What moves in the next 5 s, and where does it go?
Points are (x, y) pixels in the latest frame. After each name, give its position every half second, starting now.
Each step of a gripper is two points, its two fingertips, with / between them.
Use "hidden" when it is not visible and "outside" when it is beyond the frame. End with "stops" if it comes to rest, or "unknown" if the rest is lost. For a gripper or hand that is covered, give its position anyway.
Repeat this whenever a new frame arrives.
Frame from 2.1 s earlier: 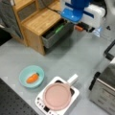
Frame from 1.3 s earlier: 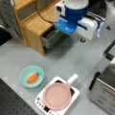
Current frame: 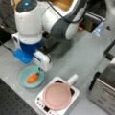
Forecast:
orange toy carrot: (33, 78) (33, 78) (33, 78) (33, 78) (33, 78) (33, 78) (33, 78) (33, 79) (33, 81) (33, 81) (33, 78)
gripper: (29, 59)/(41, 69) (25, 66)/(37, 75) (25, 70)/(37, 78) (26, 71)/(37, 80) (26, 71)/(37, 79) (27, 73)/(38, 81) (27, 73)/(38, 81) (27, 74)/(38, 82) (32, 78)/(38, 82) (33, 79)/(38, 82) (33, 74)/(38, 78)

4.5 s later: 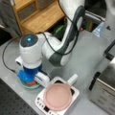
orange toy carrot: (33, 81) (33, 78) (35, 75) (42, 81) (52, 90) (58, 95) stops
gripper: (33, 79)/(38, 82) (33, 74)/(38, 78) (35, 72)/(40, 76) (43, 78)/(48, 82) (53, 86)/(58, 90) (58, 92)/(64, 97) (57, 92)/(63, 97) (54, 89)/(66, 99) (52, 87)/(65, 98) (49, 76)/(62, 87) (44, 68)/(57, 78)

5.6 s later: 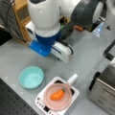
gray fabric drawer: (58, 29) (58, 29) (58, 29) (58, 29) (58, 29) (58, 29) (58, 29) (58, 29) (58, 29) (59, 30) (60, 31)
green toy vegetable: (59, 29) hidden (59, 29) (59, 29) (59, 29) (59, 29) (60, 29) (60, 29) (60, 30) (60, 31) (62, 32)
gripper: (45, 49)/(59, 59) (49, 36)/(63, 43) (56, 28)/(70, 34) (56, 27)/(69, 33) (56, 26)/(68, 32) (57, 27)/(69, 33) (58, 27)/(70, 33) (61, 27)/(73, 33) (62, 28)/(73, 34) (64, 30)/(75, 36) (67, 32)/(79, 39)

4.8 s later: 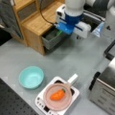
gray fabric drawer: (59, 30) (60, 31) (62, 32) (64, 33) stops
green toy vegetable: (61, 31) (63, 33) (65, 35) (68, 37) (69, 37) (69, 37) (69, 37) (69, 37) (69, 37) (69, 37) hidden
gripper: (66, 31)/(77, 37) (68, 33)/(80, 40) (70, 34)/(82, 41) (73, 35)/(86, 42) (73, 35)/(86, 42) (65, 29)/(78, 35) (62, 26)/(75, 32) (59, 30)/(74, 36) (51, 44)/(66, 52) (47, 61)/(62, 70) (49, 75)/(63, 85)

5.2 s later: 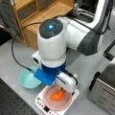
orange toy carrot: (58, 95) (58, 95) (58, 95) (58, 95) (58, 95) (58, 95) (58, 95) (58, 95) (57, 96) (56, 94) (55, 89)
gripper: (49, 77)/(63, 88) (50, 81)/(63, 92) (54, 86)/(67, 97) (53, 88)/(65, 99) (53, 89)/(65, 100) (53, 90)/(65, 101) (53, 90)/(65, 102) (54, 92)/(64, 100) (56, 93)/(61, 98) (55, 91)/(61, 96) (55, 86)/(61, 91)

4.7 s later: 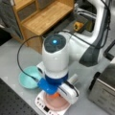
orange toy carrot: (56, 93) (54, 86) (51, 80) (48, 74) (46, 66) (50, 59) (52, 47) (53, 39) (55, 38) (58, 36) (60, 34)
gripper: (55, 89)/(61, 95) (54, 83)/(61, 87) (50, 77)/(58, 80) (42, 71)/(50, 69) (41, 66)/(48, 62) (46, 59)/(52, 53) (49, 47)/(54, 41) (49, 39)/(54, 33) (50, 38)/(55, 33) (55, 36)/(60, 32) (58, 33)/(63, 29)

